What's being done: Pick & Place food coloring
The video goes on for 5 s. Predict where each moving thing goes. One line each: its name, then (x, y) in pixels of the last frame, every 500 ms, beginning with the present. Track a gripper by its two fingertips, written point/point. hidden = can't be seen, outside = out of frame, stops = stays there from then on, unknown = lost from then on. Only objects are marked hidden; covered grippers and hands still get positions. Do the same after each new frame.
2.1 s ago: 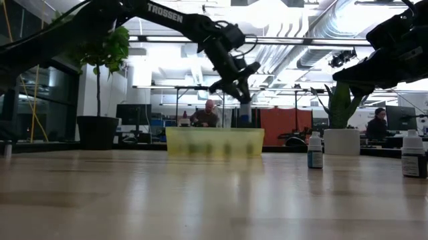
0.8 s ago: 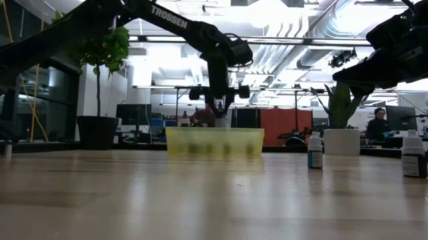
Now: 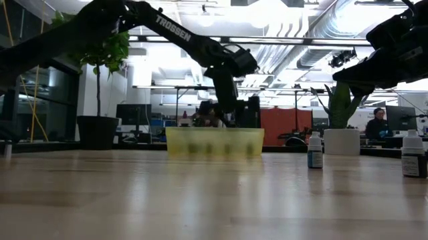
robot's left gripper: (231, 126)/(236, 126) (232, 130)/(243, 130) (232, 119)/(244, 120) (228, 85)/(240, 86) (221, 70)/(232, 70) (236, 88)/(232, 86) (279, 94)/(271, 92) (293, 135)/(296, 138) (308, 132)/(309, 134) (316, 137)/(317, 139) (314, 136)/(317, 138)

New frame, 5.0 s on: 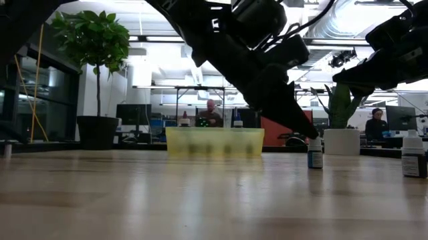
small teal food coloring bottle: (315, 151) (315, 151) (316, 151) (316, 150) (317, 150) (312, 141) (290, 99) (255, 79) (227, 97) (224, 119) (226, 134)
robot's left gripper: (314, 136)/(317, 138) (315, 140)/(317, 143) (318, 146)/(321, 149) (320, 145)/(323, 147) (321, 145)/(323, 146) (320, 140)/(321, 140) (299, 89)/(301, 88) (261, 65)/(262, 63) (221, 91)/(223, 91) (227, 116)/(228, 116) (226, 132)/(228, 132)

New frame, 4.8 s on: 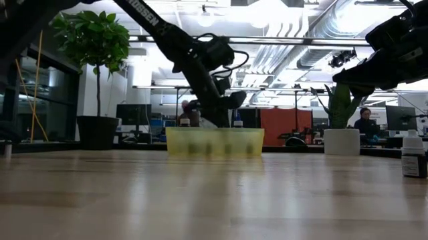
small teal food coloring bottle: (225, 132) (227, 136) (230, 140) stops
robot's left gripper: (226, 128)/(228, 128) (223, 132)/(225, 132) (222, 132)/(227, 132) (228, 122)/(233, 122) (277, 86)/(280, 83) (315, 94)/(311, 93) (391, 109)/(392, 108) (407, 114)/(412, 113) (413, 121)/(425, 121) (421, 143)/outside (424, 145)/outside

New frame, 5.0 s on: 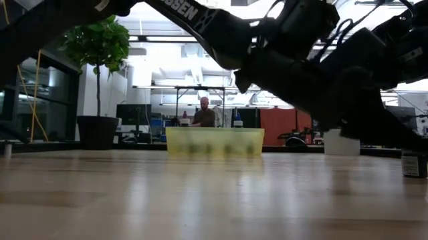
small black food coloring bottle: (414, 155) (414, 155) (414, 155) (418, 145) (414, 94) (327, 82) (237, 105) (212, 118) (212, 127) (217, 136) (220, 141)
robot's left gripper: (424, 145)/outside (426, 149)/outside (425, 148)/outside (427, 151)/outside outside (337, 70)/(338, 68) (232, 104)/(233, 103) (209, 117)/(210, 117) (215, 119)/(217, 119) (228, 127)/(229, 127) (224, 133)/(226, 133)

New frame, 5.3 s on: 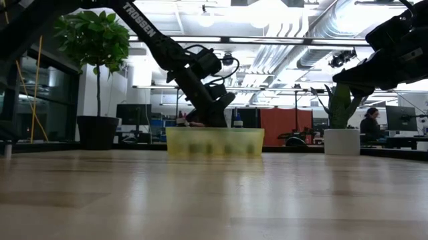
robot's left gripper: (225, 133)/(227, 132) (224, 133)/(229, 132) (242, 109)/(245, 108) (238, 56)/(238, 56) (181, 35)/(181, 35) (134, 40)/(134, 40) (122, 42)/(122, 42) (115, 49)/(115, 49) (103, 54)/(103, 54) (106, 62)/(106, 62) (106, 65)/(106, 65)

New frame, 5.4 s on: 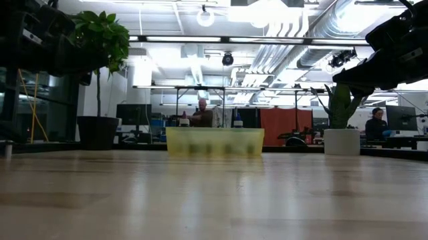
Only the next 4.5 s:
robot's right gripper: (336, 79)/(336, 79) (336, 78)/(336, 78) (341, 60)/(341, 60) (358, 22)/(358, 22) outside outside outside outside outside outside

